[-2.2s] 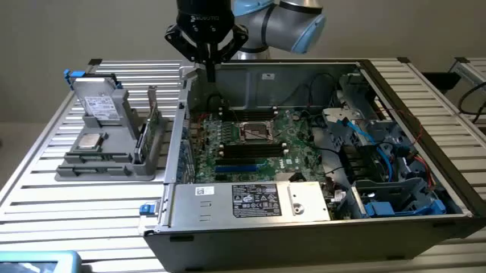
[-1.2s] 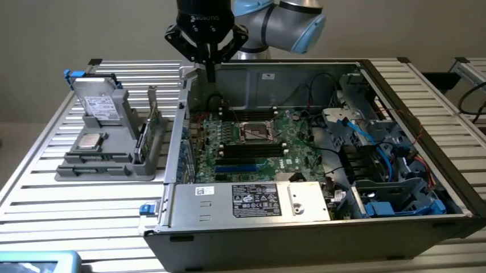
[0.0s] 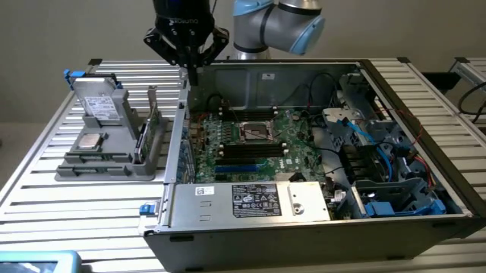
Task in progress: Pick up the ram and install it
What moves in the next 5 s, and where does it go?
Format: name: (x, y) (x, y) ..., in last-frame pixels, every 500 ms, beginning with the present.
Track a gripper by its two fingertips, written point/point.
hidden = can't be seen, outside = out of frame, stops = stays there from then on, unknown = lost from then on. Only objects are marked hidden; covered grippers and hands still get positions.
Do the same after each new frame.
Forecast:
gripper: (196, 83)/(196, 83) (182, 84)/(182, 84) (169, 85)/(168, 85) (155, 87)/(155, 87) (142, 89)/(141, 89) (129, 92)/(128, 92) (116, 97)/(116, 97) (108, 102)/(108, 102) (104, 105)/(104, 105) (101, 107)/(100, 107) (96, 109)/(96, 109)

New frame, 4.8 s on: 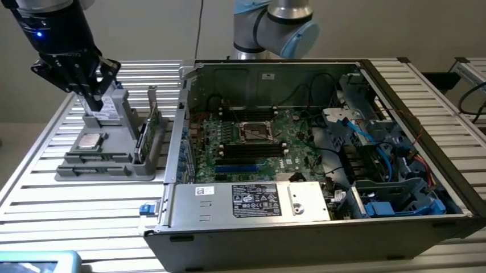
gripper: (98, 108)/(98, 108) (94, 110)/(93, 110) (92, 113)/(92, 113) (93, 116)/(92, 116) (91, 119)/(91, 119) (89, 121)/(88, 121) stops

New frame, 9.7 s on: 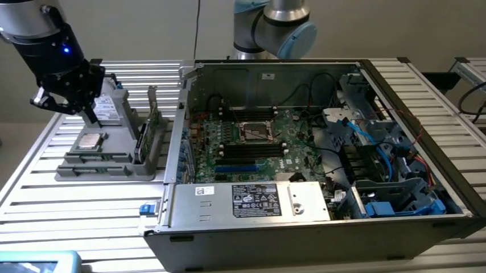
gripper: (91, 121)/(91, 121) (91, 121)/(91, 121) (91, 121)/(91, 121) (91, 121)/(91, 121) (91, 121)/(91, 121) (91, 121)/(90, 121) (90, 121)/(90, 122) (86, 122)/(86, 122) (84, 124)/(84, 124) stops

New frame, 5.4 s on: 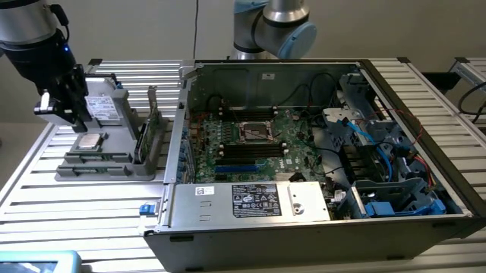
gripper: (86, 121)/(82, 131) (87, 124)/(82, 134) (87, 126)/(82, 136) (86, 127)/(81, 137) (85, 128)/(80, 138) (85, 129)/(80, 139) (84, 130)/(79, 140) (82, 131)/(77, 141) (82, 134)/(77, 144) (85, 138)/(80, 149) (91, 142)/(86, 152)

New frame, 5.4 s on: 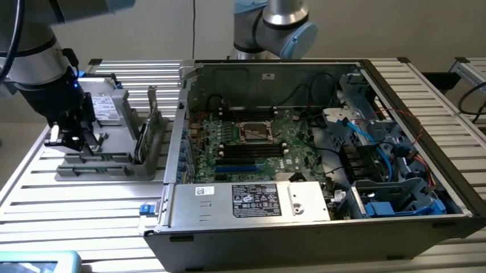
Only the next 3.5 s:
gripper: (92, 145)/(88, 156) (96, 148)/(91, 159) (97, 151)/(93, 162) (98, 154)/(94, 164) (98, 156)/(94, 167) (99, 158)/(95, 168) (100, 160)/(96, 170) (100, 162)/(96, 172)

